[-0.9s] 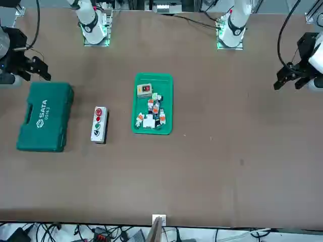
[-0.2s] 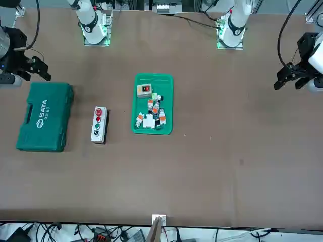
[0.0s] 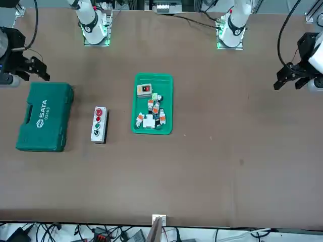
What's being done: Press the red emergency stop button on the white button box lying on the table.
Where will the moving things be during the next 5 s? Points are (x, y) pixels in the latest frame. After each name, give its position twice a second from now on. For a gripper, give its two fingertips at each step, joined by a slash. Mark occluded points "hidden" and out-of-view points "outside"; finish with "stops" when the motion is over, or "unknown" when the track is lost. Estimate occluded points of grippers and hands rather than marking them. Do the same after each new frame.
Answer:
left gripper: (48, 80)/(28, 80) (48, 81)/(27, 81) (49, 82)/(29, 82) (49, 82)/(32, 82) (51, 83)/(39, 83) (55, 82)/(49, 83) (74, 93)/(72, 93) (91, 105)/(89, 105) (97, 109)/(95, 109) (99, 112)/(97, 112) (100, 113)/(98, 114)

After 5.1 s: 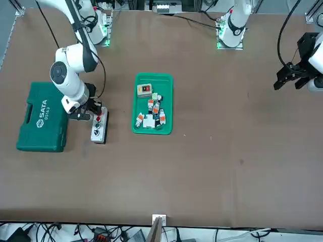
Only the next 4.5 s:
left gripper: (100, 113)/(98, 114) (101, 114)/(99, 114) (101, 114)/(99, 114) (101, 113)/(99, 114) (100, 112)/(98, 112) (87, 107)/(85, 107) (74, 99)/(72, 99) (55, 85)/(53, 85) (45, 74)/(37, 74) (46, 77)/(26, 77)

